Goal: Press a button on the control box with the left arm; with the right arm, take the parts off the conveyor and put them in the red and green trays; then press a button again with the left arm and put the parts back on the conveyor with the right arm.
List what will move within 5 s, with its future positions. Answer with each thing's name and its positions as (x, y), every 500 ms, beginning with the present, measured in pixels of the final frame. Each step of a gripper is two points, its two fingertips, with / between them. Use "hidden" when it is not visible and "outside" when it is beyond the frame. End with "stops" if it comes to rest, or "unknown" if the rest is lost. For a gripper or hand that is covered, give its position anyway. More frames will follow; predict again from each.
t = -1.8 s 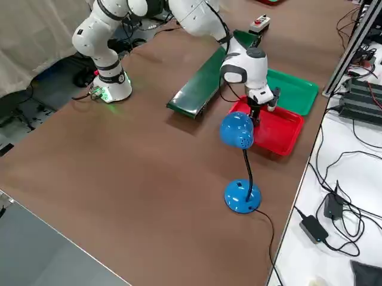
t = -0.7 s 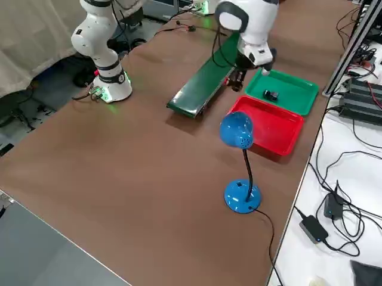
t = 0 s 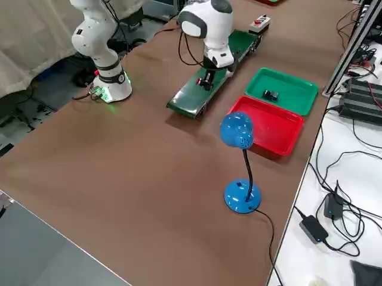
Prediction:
red-capped push button part: (205, 83) (204, 88) (202, 92) (199, 95) stops
robot's right gripper: (208, 89)/(210, 85) (207, 94)/(208, 89) (207, 96)/(208, 92) (203, 99)/(205, 94) (202, 100)/(205, 92) (221, 90)/(224, 77) (249, 78)/(254, 66) (264, 83)/(272, 71) (270, 91)/(278, 79) (271, 94)/(279, 82) (270, 96)/(277, 85)

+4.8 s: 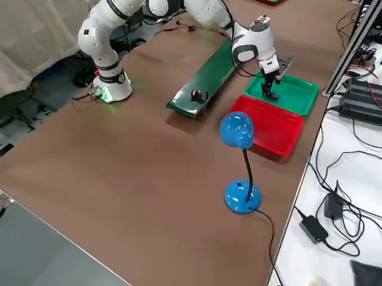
green-capped push button part: (270, 95) (271, 94) (271, 92) (270, 86) (269, 79) (257, 66) (239, 49) (235, 47) (233, 51) (232, 54) (232, 54)
robot's right gripper: (270, 95)/(278, 84) (272, 95)/(276, 89) (273, 94)/(276, 89) (272, 94)/(275, 89) (270, 85)/(273, 81) (256, 70)/(259, 65) (239, 55)/(242, 51) (235, 50)/(238, 46) (233, 54)/(236, 50) (232, 55)/(237, 49) (236, 55)/(245, 46)

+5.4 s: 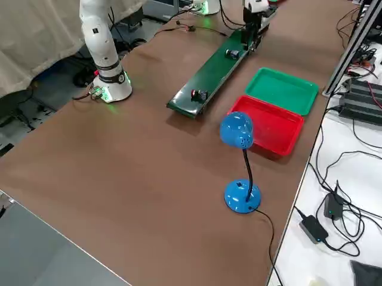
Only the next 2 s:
robot's right gripper: (246, 49)/(254, 40) (243, 52)/(252, 42) (230, 62)/(243, 50) (216, 42)/(230, 28) (209, 30)/(224, 16)

